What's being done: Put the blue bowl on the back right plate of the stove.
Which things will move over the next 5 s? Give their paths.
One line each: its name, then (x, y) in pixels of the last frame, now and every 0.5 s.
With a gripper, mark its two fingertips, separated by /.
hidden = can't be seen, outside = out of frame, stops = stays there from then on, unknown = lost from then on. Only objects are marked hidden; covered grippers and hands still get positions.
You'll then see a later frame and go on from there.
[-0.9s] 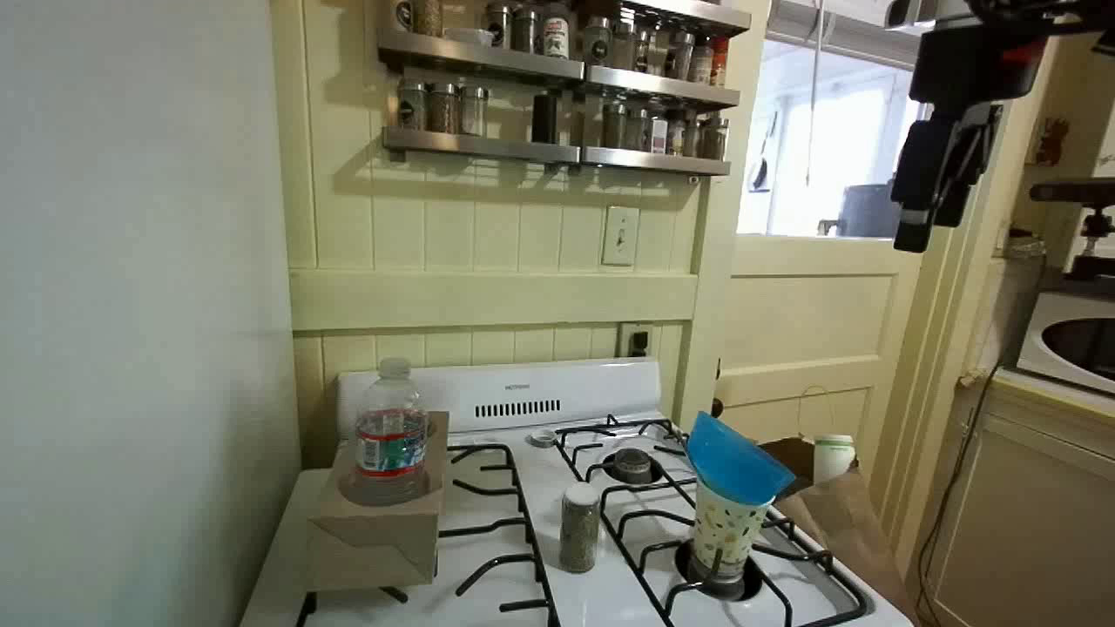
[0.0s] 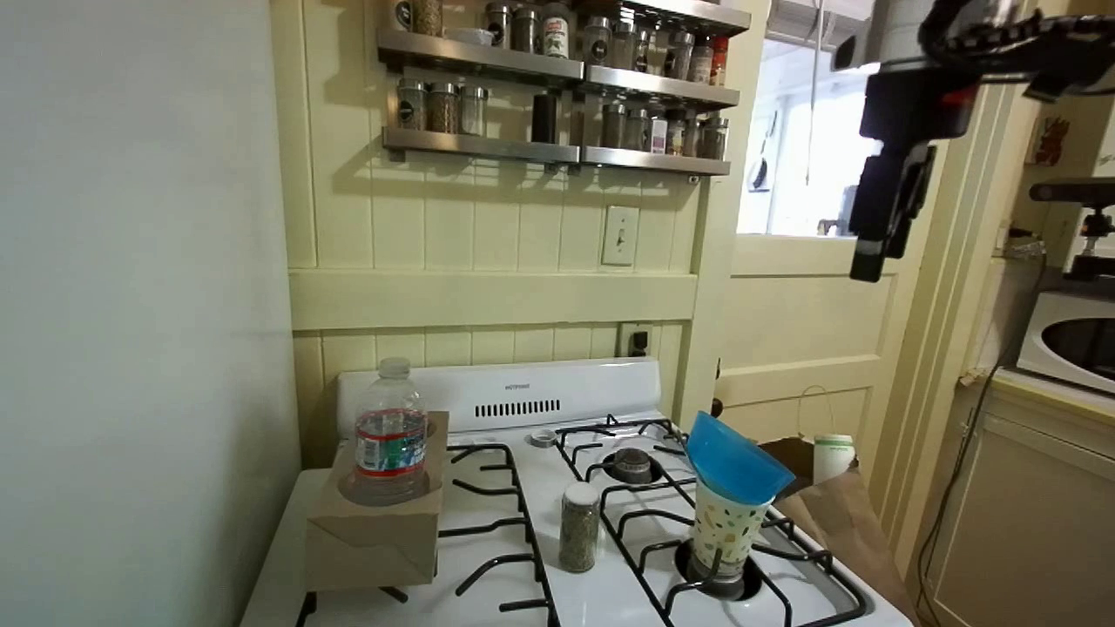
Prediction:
blue bowl: (735, 465) (735, 465) (735, 465) (735, 465) (735, 465) (736, 465) (739, 463) (754, 440) (773, 354) (751, 366) (729, 378)
gripper: (888, 257)/(866, 279) (803, 360)/(790, 377) (820, 381)/(808, 400) (779, 402)/(788, 420) (755, 442)/(762, 463) (739, 456)/(730, 476) (734, 469)/(732, 472) (747, 446)/(746, 447) (767, 365)/(766, 367) (758, 323)/(758, 324) (711, 379)/(710, 379)

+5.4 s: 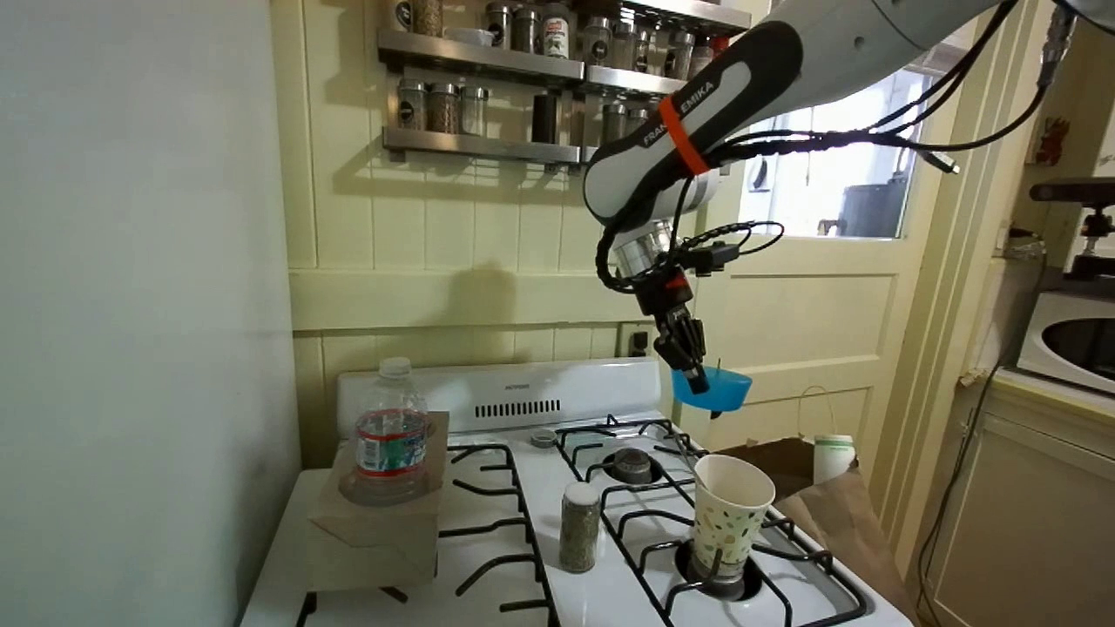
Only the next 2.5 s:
blue bowl: (711, 388) (677, 402) (642, 416) (635, 421) stops
gripper: (703, 390)/(703, 391) (658, 409)/(658, 410) (623, 428)/(622, 429) (625, 423)/(624, 425) (628, 418)/(613, 434) (614, 401)/(587, 429)

